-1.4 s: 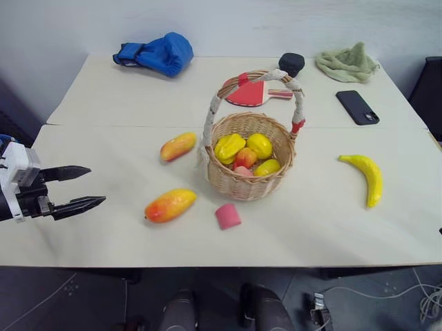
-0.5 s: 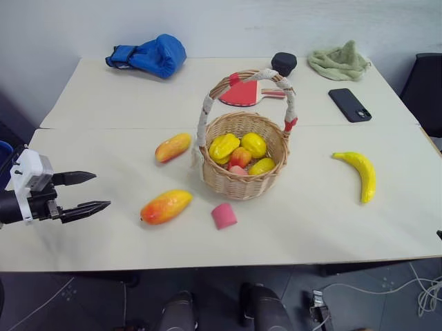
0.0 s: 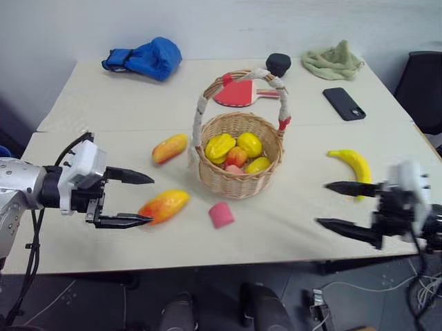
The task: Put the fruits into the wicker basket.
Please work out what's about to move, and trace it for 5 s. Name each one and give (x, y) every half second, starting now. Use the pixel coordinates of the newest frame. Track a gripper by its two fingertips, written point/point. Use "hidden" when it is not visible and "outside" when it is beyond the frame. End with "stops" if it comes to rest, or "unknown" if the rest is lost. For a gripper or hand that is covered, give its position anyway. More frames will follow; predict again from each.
pink foam block: (221, 215) (221, 212) (220, 208) (223, 202) (243, 205) (344, 200) (420, 195) (427, 195) (430, 197) (431, 197) (434, 199)
large red-yellow mango: (164, 208) (162, 207) (161, 206) (160, 206) (163, 205) (164, 205) (162, 206) (163, 206) (166, 205) (185, 183) (231, 133)
yellow banana: (357, 169) (356, 168) (355, 166) (353, 165) (358, 167) (358, 167) (356, 166) (358, 166) (362, 168) (362, 168) (366, 171)
wicker basket: (240, 148) (237, 146) (235, 144) (232, 142) (237, 143) (237, 143) (234, 143) (237, 143) (240, 143) (241, 143) (245, 143)
left gripper: (155, 181)/(154, 219) (163, 179)/(162, 218) (171, 176)/(169, 217) (179, 173)/(177, 214) (185, 169)/(183, 209) (197, 170)/(195, 210) (194, 169)/(195, 207) (160, 166)/(168, 199) (153, 183)/(165, 211) (176, 177)/(191, 201) (220, 130)/(236, 155)
right gripper: (323, 185)/(315, 220) (289, 190)/(282, 215) (254, 194)/(250, 210) (230, 196)/(227, 203) (251, 199)/(248, 206) (351, 197)/(348, 202) (431, 182)/(424, 186) (367, 158)/(356, 184) (305, 158)/(297, 201) (297, 160)/(289, 203) (298, 155)/(288, 197)

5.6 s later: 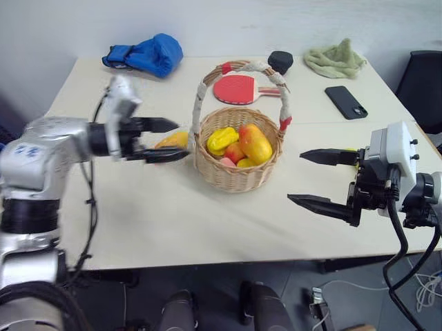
pink foam block: (428, 197) (437, 200) (437, 200) (434, 199) (436, 200) (436, 201) (435, 201) stops
large red-yellow mango: (255, 143) (265, 146) (265, 146) (262, 146) (264, 146) (264, 146) (262, 146) stops
small orange-yellow mango: (171, 146) (179, 143) (179, 143) (177, 152) (218, 138) (238, 133) (232, 138) (226, 141) stops
yellow banana: (360, 168) (370, 172) (370, 172) (367, 170) (368, 171) (368, 172) (367, 171) (364, 169) (363, 169) (336, 156) (242, 128)
wicker basket: (239, 142) (250, 142) (250, 142) (247, 142) (248, 142) (249, 143) (247, 142) (243, 142) stops
left gripper: (180, 126)/(191, 152) (166, 136)/(178, 159) (173, 141)/(188, 160) (168, 144)/(179, 161) (207, 132)/(220, 149) (231, 127)/(243, 147) (235, 136)/(239, 167) (238, 139)/(240, 177) (236, 133)/(240, 171) (222, 127)/(228, 163) (204, 115)/(214, 152)
right gripper: (299, 155)/(287, 196) (296, 156)/(283, 196) (296, 153)/(283, 194) (297, 153)/(283, 192) (295, 151)/(278, 188) (307, 150)/(287, 182) (370, 160)/(343, 173) (397, 172)/(370, 176) (373, 180)/(358, 183) (352, 167)/(338, 169) (268, 134)/(253, 143)

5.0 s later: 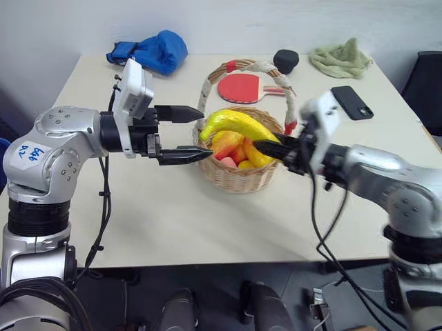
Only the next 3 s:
large red-yellow mango: (259, 147) (261, 146) (260, 143) (256, 142) (274, 139) (343, 136) (391, 171)
small orange-yellow mango: (227, 143) (227, 143) (225, 143) (222, 143) (238, 137) (301, 120) (347, 146)
yellow banana: (242, 128) (231, 141) (230, 151) (226, 151) (246, 143) (316, 121) (364, 153)
wicker basket: (243, 142) (243, 142) (243, 142) (239, 142) (258, 137) (328, 127) (370, 161)
left gripper: (204, 115)/(214, 152) (200, 108)/(213, 143) (199, 108)/(211, 142) (204, 104)/(215, 139) (205, 103)/(216, 139) (210, 104)/(221, 139) (218, 106)/(227, 139)
right gripper: (268, 134)/(253, 143) (258, 126)/(237, 140) (317, 119)/(291, 132) (297, 109)/(273, 117) (304, 110)/(290, 112) (382, 115)/(371, 118) (425, 160)/(412, 161)

